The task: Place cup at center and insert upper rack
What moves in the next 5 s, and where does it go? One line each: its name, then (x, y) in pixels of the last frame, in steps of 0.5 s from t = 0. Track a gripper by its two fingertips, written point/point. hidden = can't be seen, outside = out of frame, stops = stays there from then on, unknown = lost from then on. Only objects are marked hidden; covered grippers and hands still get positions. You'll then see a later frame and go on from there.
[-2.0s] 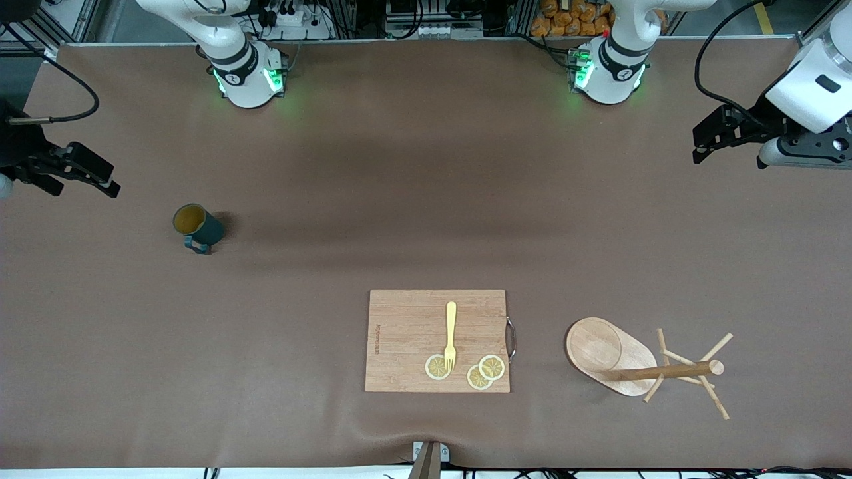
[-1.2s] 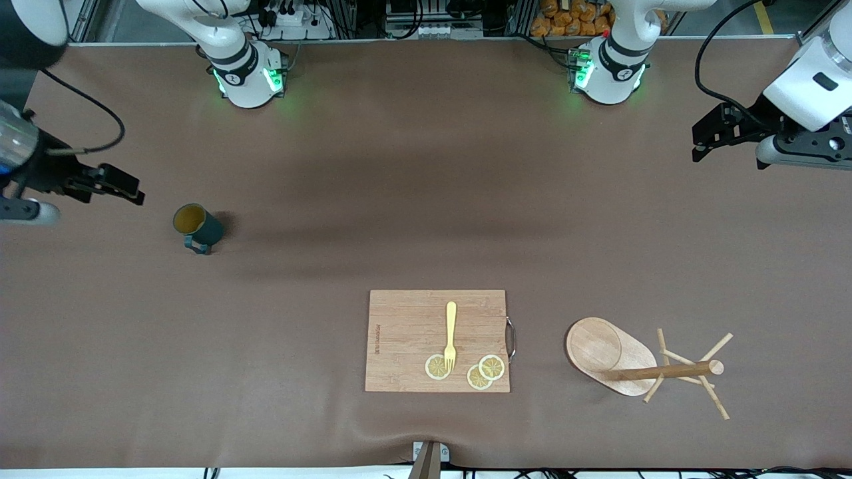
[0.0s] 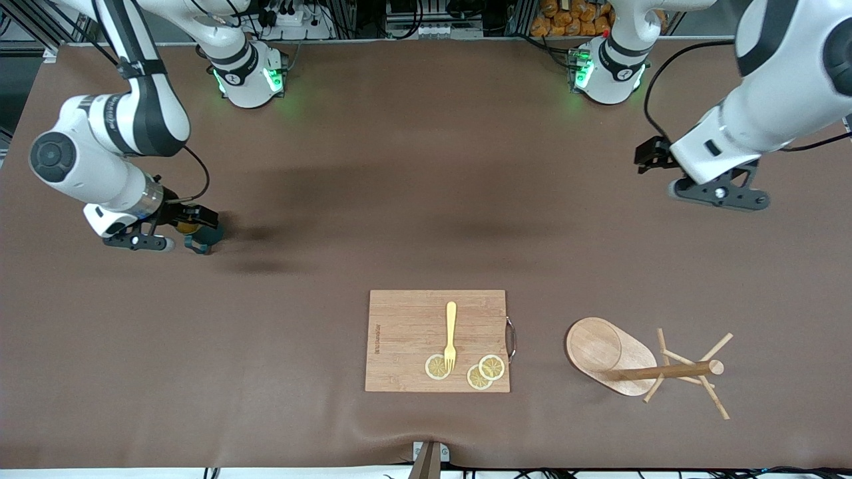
dark teal mug: (198, 228) (198, 228) (198, 228) (200, 228) (199, 226) (220, 216) (291, 201) (355, 192) (415, 185) (440, 193) (442, 194)
robot's left gripper: (641, 169)/(692, 178) (628, 176)/(676, 185) (628, 176)/(676, 185) (628, 176)/(676, 185) (628, 177)/(676, 186) (627, 178)/(675, 187) (626, 177)/(674, 187) (625, 178)/(673, 187) (622, 181)/(670, 190) (614, 183)/(661, 194) (614, 184)/(661, 194)
robot's right gripper: (177, 222)/(213, 224) (192, 218)/(226, 221) (195, 221)/(224, 223) (209, 222)/(216, 222) (209, 220)/(210, 220) (226, 210)/(228, 211) (309, 190)/(310, 191) (375, 185)/(376, 186) (431, 193)/(432, 194) (444, 203)/(445, 204) (446, 201)/(447, 206)

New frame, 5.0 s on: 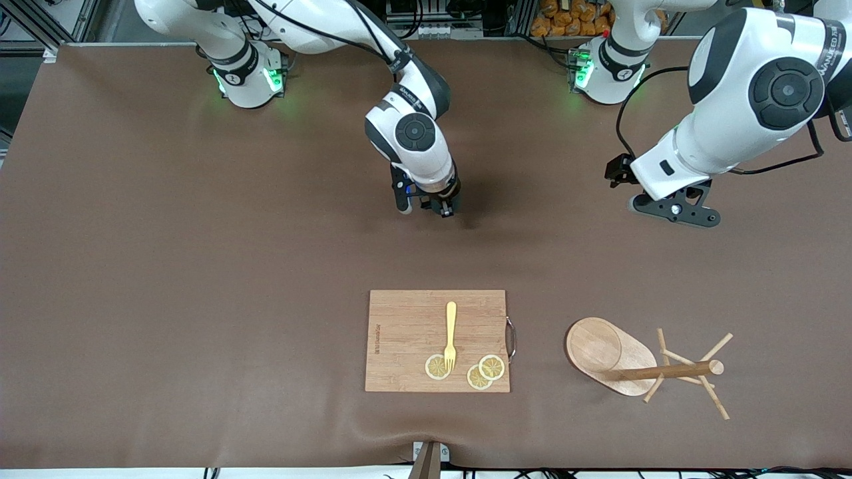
robot's left gripper: (614, 184)/(661, 194) (610, 185)/(657, 195) (597, 185)/(645, 194) (550, 184)/(596, 190) (477, 168)/(521, 171) (408, 159)/(447, 158) (380, 153)/(416, 150) (378, 170)/(411, 160) (378, 186)/(409, 174) (386, 196)/(417, 183) (391, 202)/(421, 188)
robot's right gripper: (447, 202)/(447, 205) (443, 190)/(449, 216) (417, 181)/(424, 215) (344, 191)/(361, 228) (270, 196)/(297, 228) (186, 199)/(224, 217) (137, 184)/(181, 194) (132, 187)/(178, 194) (120, 192)/(166, 198) (113, 193)/(159, 199) (113, 193)/(159, 199)

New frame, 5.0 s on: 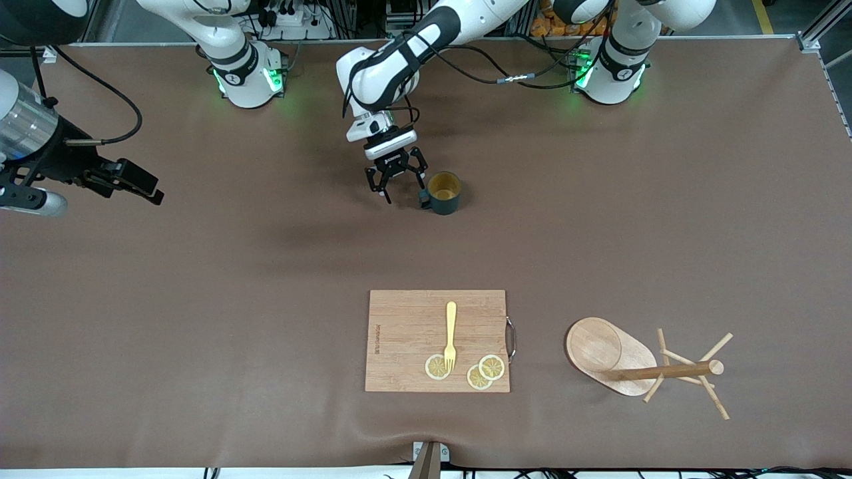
dark teal mug: (442, 194) (442, 194) (443, 196) (438, 199) (432, 203) (429, 208) (458, 215) (511, 234) (540, 263) (553, 276) (567, 288)
robot's left gripper: (391, 201)/(422, 187) (392, 208)/(423, 195) (394, 214)/(425, 202) (403, 218)/(420, 211) (409, 216)/(411, 215) (407, 221)/(409, 220) (427, 230)/(429, 229) (480, 254)/(482, 253) (519, 285)/(520, 283) (539, 298)/(540, 296) (565, 320)/(565, 317)
robot's right gripper: (113, 193)/(159, 199) (86, 196)/(136, 200) (75, 195)/(126, 199) (65, 194)/(118, 200) (59, 189)/(114, 195) (52, 189)/(107, 195) (44, 182)/(99, 190) stops

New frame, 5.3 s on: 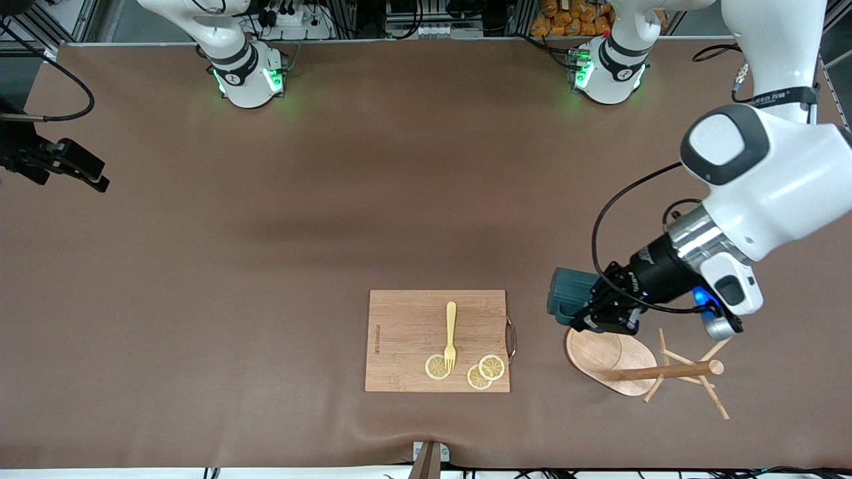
dark teal mug: (576, 295) (586, 306) (596, 316) (606, 327) (628, 335) (652, 342) (656, 347) (657, 351) (659, 359) stops
robot's left gripper: (575, 327)/(575, 325) (592, 334)/(591, 332) (613, 332)/(613, 331) (609, 346)/(609, 344) (638, 357)/(637, 356) (662, 365)/(661, 363) (672, 367)/(671, 366) (685, 372)/(680, 366) (703, 382)/(682, 354) (711, 377)/(696, 349) (713, 347)/(728, 329)

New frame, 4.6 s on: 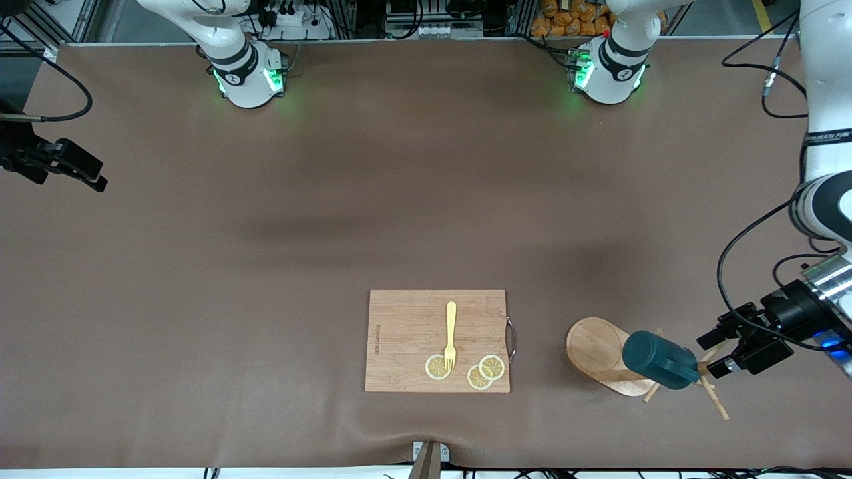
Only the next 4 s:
robot's left gripper: (713, 373)/(702, 347) (706, 335)/(727, 320) (697, 275)/(742, 267) (710, 227)/(762, 228) (692, 173)/(749, 179) (694, 142)/(754, 153) (690, 140)/(751, 150) (685, 139)/(744, 148) (685, 140)/(744, 148)

